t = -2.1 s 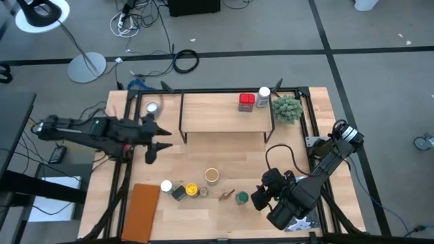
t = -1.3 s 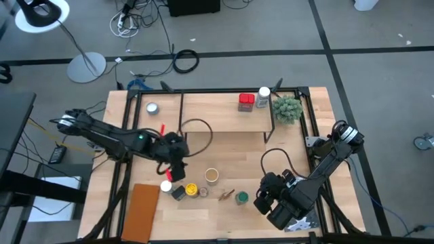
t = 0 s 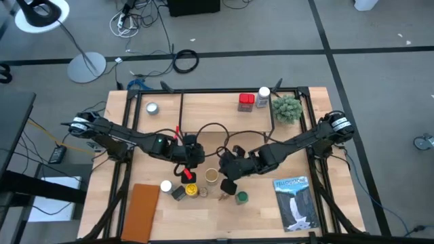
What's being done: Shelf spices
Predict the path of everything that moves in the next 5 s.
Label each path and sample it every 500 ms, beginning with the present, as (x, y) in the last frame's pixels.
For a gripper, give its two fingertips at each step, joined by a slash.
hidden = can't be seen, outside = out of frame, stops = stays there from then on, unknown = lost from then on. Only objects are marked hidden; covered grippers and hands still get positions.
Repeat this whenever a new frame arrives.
tan-lid spice jar: (212, 177) (212, 177) (212, 175) (212, 173) (213, 171) (213, 170) (213, 168) (214, 167) (214, 167) hidden hidden
robot's left gripper: (202, 161)/(202, 162) (204, 162)/(204, 162) (205, 169)/(205, 169) (204, 177)/(204, 177) (205, 171)/(205, 171) (206, 174)/(206, 174) (206, 174)/(206, 174) (212, 173)/(211, 178) (220, 171)/(218, 180) (220, 171)/(219, 180) (228, 170)/(227, 179)
robot's right gripper: (220, 173)/(220, 172) (217, 187)/(217, 187) (218, 178)/(218, 178) (221, 166)/(221, 166) (218, 177)/(218, 177) (221, 170)/(221, 170) (233, 177)/(233, 177) (232, 177)/(232, 177) (227, 179)/(229, 176) (228, 183)/(230, 178) (228, 183)/(230, 178)

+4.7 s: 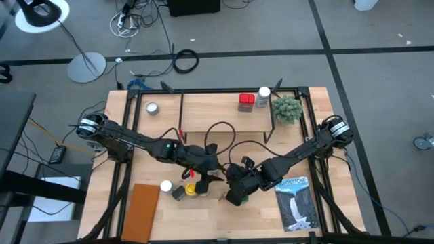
robot's left gripper: (226, 170)/(224, 179) (229, 168)/(227, 178) (230, 169)/(228, 186) (231, 170)/(232, 187) (232, 174)/(230, 191) (224, 158)/(221, 176) (220, 159)/(214, 177) (220, 157)/(214, 174) (216, 156)/(211, 173) (216, 148)/(213, 166) (205, 144)/(206, 161)
robot's right gripper: (227, 183)/(230, 178) (228, 186)/(231, 180) (229, 188)/(231, 183) (229, 191)/(231, 185) stops

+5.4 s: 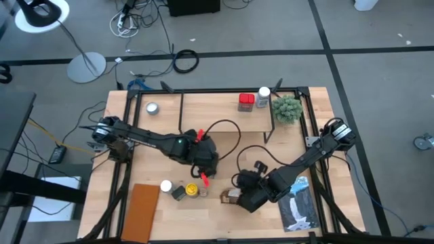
tan-lid spice jar: (212, 171) hidden hidden hidden hidden (229, 153) (241, 142) (236, 127) (227, 112) (228, 99) (221, 98)
robot's left gripper: (202, 144)/(210, 159) (207, 153)/(218, 164) (208, 161)/(221, 168) (211, 162)/(223, 168) (213, 160)/(225, 165) (221, 157)/(231, 162) (240, 147)/(249, 155) (223, 118)/(234, 123) (218, 112)/(229, 117) (221, 101)/(231, 109) (210, 83)/(223, 92)
robot's right gripper: (242, 185)/(244, 180) (255, 178)/(258, 173) (282, 186)/(286, 181) (288, 186)/(291, 182) (288, 195)/(291, 190) stops

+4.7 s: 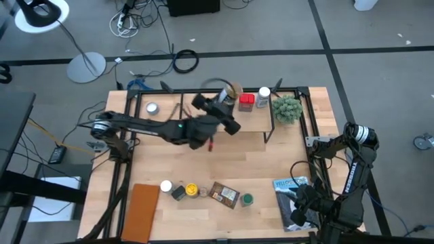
tan-lid spice jar: (230, 95) (215, 100) (216, 113) (222, 110) (226, 108) (226, 110) stops
robot's left gripper: (221, 92)/(232, 101) (209, 99)/(220, 107) (213, 113)/(224, 120) (220, 107)/(231, 112) (221, 109)/(232, 115) (221, 110)/(232, 115) (220, 110)/(232, 116) (220, 110)/(233, 116) (219, 110)/(234, 118) (213, 111)/(230, 118) (214, 120)/(230, 127)

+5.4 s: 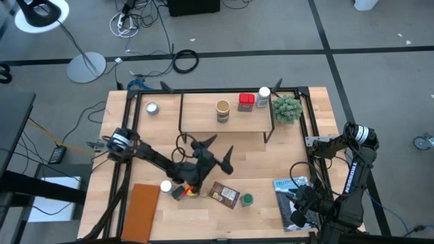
robot's left gripper: (217, 135)/(233, 145) (226, 143)/(236, 160) (200, 138)/(209, 154) (178, 131)/(190, 145) (160, 126)/(172, 139) (153, 118)/(163, 132) stops
robot's right gripper: (287, 195)/(289, 190) (284, 195)/(287, 190) (271, 185)/(274, 180) (250, 190)/(253, 185) (227, 181)/(227, 181) (213, 158)/(214, 158) (214, 134)/(214, 134) (220, 125)/(220, 125) (220, 116)/(220, 116) (217, 119)/(217, 119) (216, 123)/(216, 123)

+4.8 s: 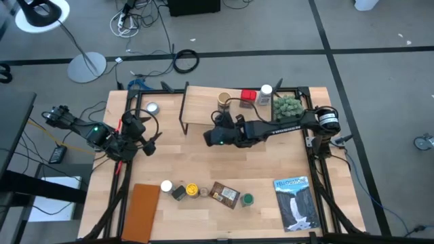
robot's left gripper: (152, 118)/(162, 132) (153, 121)/(163, 135) (152, 118)/(163, 133) (152, 118)/(162, 132) (152, 118)/(163, 132) (152, 117)/(163, 132) (156, 124)/(164, 140) stops
robot's right gripper: (216, 123)/(216, 123) (221, 122)/(221, 122) (224, 111)/(224, 111) (225, 107)/(225, 107) (226, 102)/(226, 102) (226, 98)/(226, 98) (222, 105)/(222, 105) (216, 99)/(216, 99) (216, 99)/(216, 99) (222, 101)/(222, 101) (222, 94)/(222, 94)

